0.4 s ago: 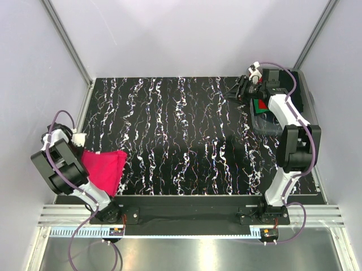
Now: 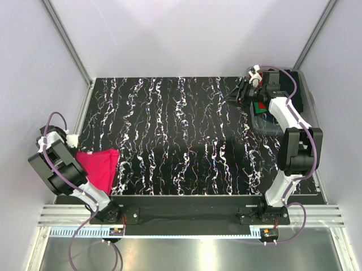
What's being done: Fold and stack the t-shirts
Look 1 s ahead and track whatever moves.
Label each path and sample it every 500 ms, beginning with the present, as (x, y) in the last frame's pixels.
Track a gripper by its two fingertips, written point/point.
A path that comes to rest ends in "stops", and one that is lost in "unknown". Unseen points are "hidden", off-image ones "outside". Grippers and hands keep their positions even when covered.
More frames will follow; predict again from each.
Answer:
robot's left gripper: (71, 172)/(71, 172) (57, 157)/(78, 157) (96, 110)/(116, 113)
robot's right gripper: (224, 100)/(227, 102) (225, 101)/(230, 104) (240, 98)/(256, 102)

